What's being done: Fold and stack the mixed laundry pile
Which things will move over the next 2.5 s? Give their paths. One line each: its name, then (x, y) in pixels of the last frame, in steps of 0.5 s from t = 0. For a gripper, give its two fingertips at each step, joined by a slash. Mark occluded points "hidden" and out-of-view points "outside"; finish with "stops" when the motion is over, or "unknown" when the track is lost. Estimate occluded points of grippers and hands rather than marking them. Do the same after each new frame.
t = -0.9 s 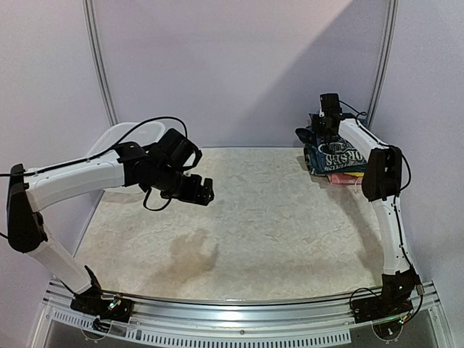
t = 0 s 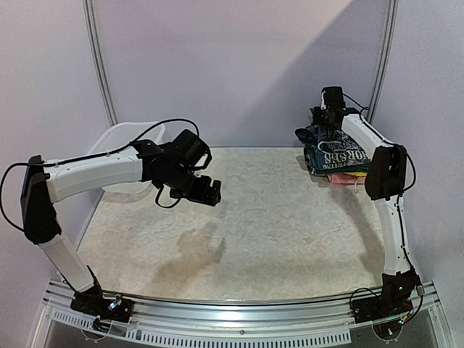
robot's left gripper: (191, 194)/(219, 199) (188, 197)/(216, 200) (188, 197)/(216, 201) (189, 197)/(216, 202) (183, 184)/(211, 191) (148, 155)/(179, 160)
robot's right gripper: (321, 116)/(321, 116) (314, 114)/(315, 114) (311, 115)/(311, 115) (294, 113)/(309, 116) (304, 78)/(327, 83) (338, 103)/(363, 112)

